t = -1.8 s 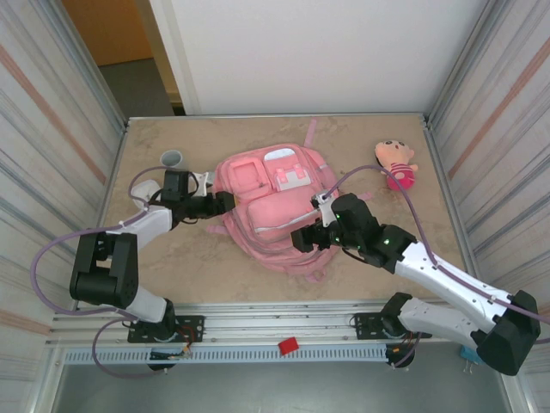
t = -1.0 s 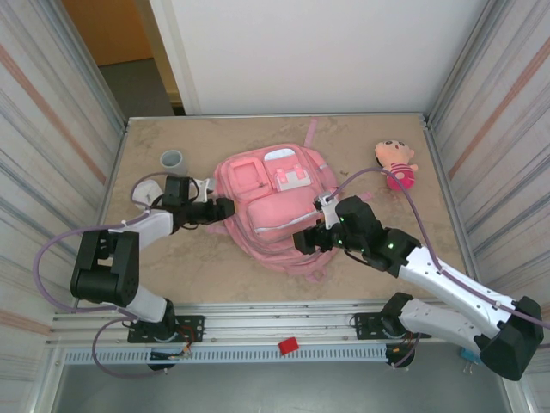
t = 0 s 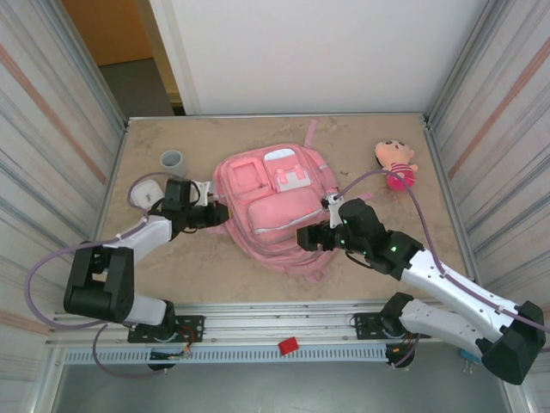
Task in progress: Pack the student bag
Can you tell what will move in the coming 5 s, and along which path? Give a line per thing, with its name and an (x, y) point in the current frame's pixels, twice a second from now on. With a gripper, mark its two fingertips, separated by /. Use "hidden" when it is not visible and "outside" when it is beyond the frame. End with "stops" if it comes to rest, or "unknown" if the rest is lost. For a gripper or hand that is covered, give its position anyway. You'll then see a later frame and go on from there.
robot's left gripper: (230, 213)/(232, 213) (232, 216)/(233, 216) (234, 218)/(235, 218) (238, 221)/(239, 221) (249, 234)/(250, 235) (276, 246)/(277, 248) (280, 240)/(285, 258) (258, 230)/(264, 250) (266, 231)/(269, 244) (276, 233)/(278, 248) (274, 232)/(275, 244)
robot's right gripper: (298, 231)/(320, 224) (297, 237)/(310, 248) (281, 236)/(289, 247) (283, 234)/(284, 237) (282, 220)/(283, 221) (282, 217)/(282, 218) (280, 214)/(281, 215) (281, 216)/(282, 217) (283, 218)/(284, 218) (285, 215)/(286, 216) (286, 214)/(287, 215)

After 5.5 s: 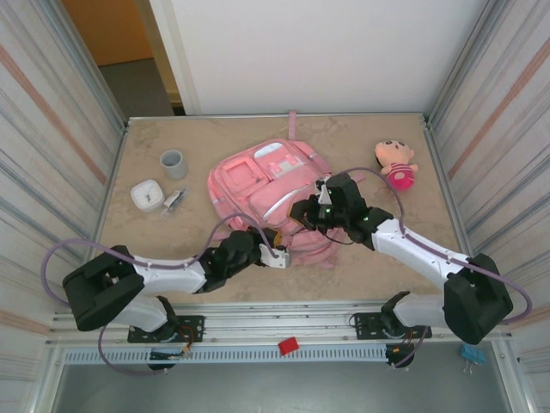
pink backpack: (274, 201) (275, 201) (275, 201) (276, 200) (275, 203) (275, 207) (274, 216) (271, 219) stops
robot's left gripper: (281, 233)/(281, 234) (275, 236)/(275, 236) (274, 237)/(274, 237) (272, 234)/(272, 234) (271, 231)/(271, 232) (259, 230)/(261, 235) (270, 230)/(274, 248) (274, 239)/(274, 243) (270, 237)/(271, 239) (267, 237)/(268, 239) (266, 232)/(272, 253)
robot's right gripper: (287, 213)/(290, 215) (307, 219)/(317, 221) (284, 249)/(296, 248) (277, 236)/(288, 234) (292, 231)/(293, 231) (317, 226)/(317, 226) (283, 250)/(283, 250) (281, 247)/(282, 247) (288, 239)/(288, 239) (294, 240)/(294, 240) (289, 245)/(289, 245)

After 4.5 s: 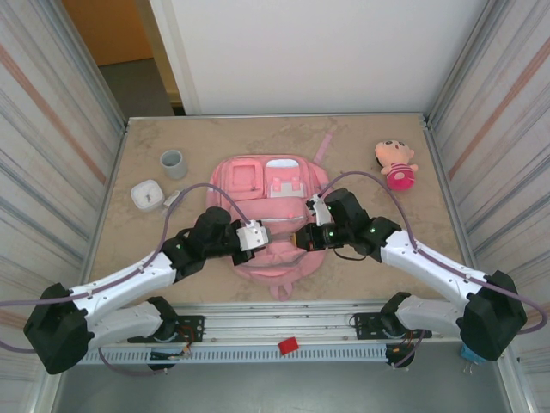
robot's left gripper: (267, 237)/(268, 239) (266, 232)/(272, 253) (273, 240)/(273, 242) (272, 239)/(272, 241) (272, 238)/(273, 240) (269, 231)/(270, 235) (282, 234)/(285, 248) (283, 238)/(284, 243) (273, 240)/(273, 242) (271, 244)/(271, 245) (264, 226)/(271, 249)
robot's right gripper: (294, 240)/(294, 240) (289, 245)/(289, 245) (289, 246)/(291, 246) (283, 249)/(291, 248) (290, 244)/(292, 244) (309, 234)/(310, 234) (291, 249)/(291, 249) (289, 247)/(290, 247) (305, 232)/(306, 232) (309, 219)/(309, 219) (315, 202)/(328, 204)

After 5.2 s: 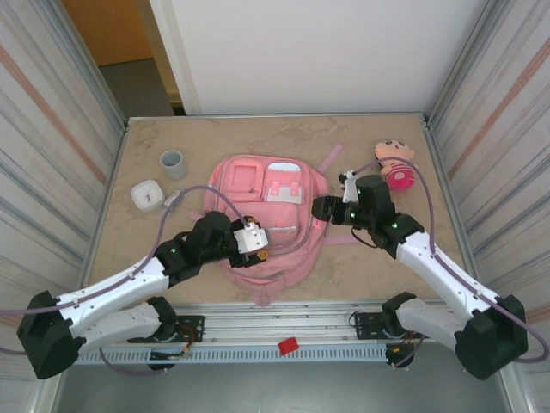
robot's left gripper: (260, 226)/(267, 250) (260, 238)/(260, 242) (254, 236)/(254, 237) stops
robot's right gripper: (312, 204)/(324, 206) (313, 223)/(327, 222) (298, 226)/(314, 222) (283, 221)/(295, 217) (289, 239)/(296, 232) (293, 223)/(308, 220) (285, 223)/(294, 220) (289, 225)/(293, 224) (291, 226)/(295, 225) (294, 233)/(297, 232) (297, 234)/(298, 233)

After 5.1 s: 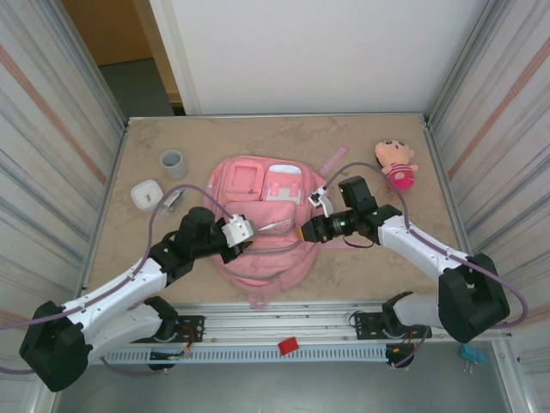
robot's left gripper: (255, 233)/(255, 234) (255, 232)/(255, 234) (255, 232)/(255, 234) (255, 231)/(255, 233) (257, 232)/(258, 233) (260, 233)/(261, 234) (262, 229)/(262, 231) (262, 228)/(263, 229) (265, 223)/(268, 230) (257, 229)/(265, 237) (259, 239)/(270, 244)
robot's right gripper: (297, 235)/(299, 234) (295, 232)/(297, 231) (295, 232)/(296, 232) (294, 234)/(295, 234) (286, 241)/(286, 241) (274, 244)/(275, 243) (278, 233)/(285, 232) (282, 217)/(289, 221) (284, 216)/(286, 218) (280, 216)/(282, 218) (278, 215)/(279, 216)

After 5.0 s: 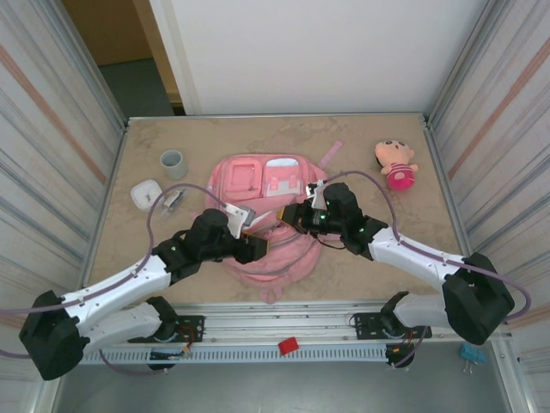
pink backpack: (268, 219) (268, 218) (267, 217) (269, 216) (272, 215) (275, 214) (284, 215) (284, 215) (285, 216) stops
robot's left gripper: (259, 239)/(270, 244) (264, 233)/(274, 237) (270, 233)/(271, 234) (253, 238)/(254, 238) (260, 238)/(261, 238) (257, 235)/(257, 235) (257, 236)/(257, 236) (257, 235)/(258, 235) (253, 228)/(253, 228) (247, 226)/(249, 227) (229, 211)/(237, 212)
robot's right gripper: (278, 215)/(279, 216) (276, 214)/(277, 216) (276, 214)/(277, 216) (295, 206)/(296, 207) (280, 208)/(285, 215) (289, 207)/(290, 209) (287, 206)/(294, 213) (280, 214)/(281, 215) (283, 204)/(290, 210) (274, 214)/(275, 215) (280, 211)/(283, 214)

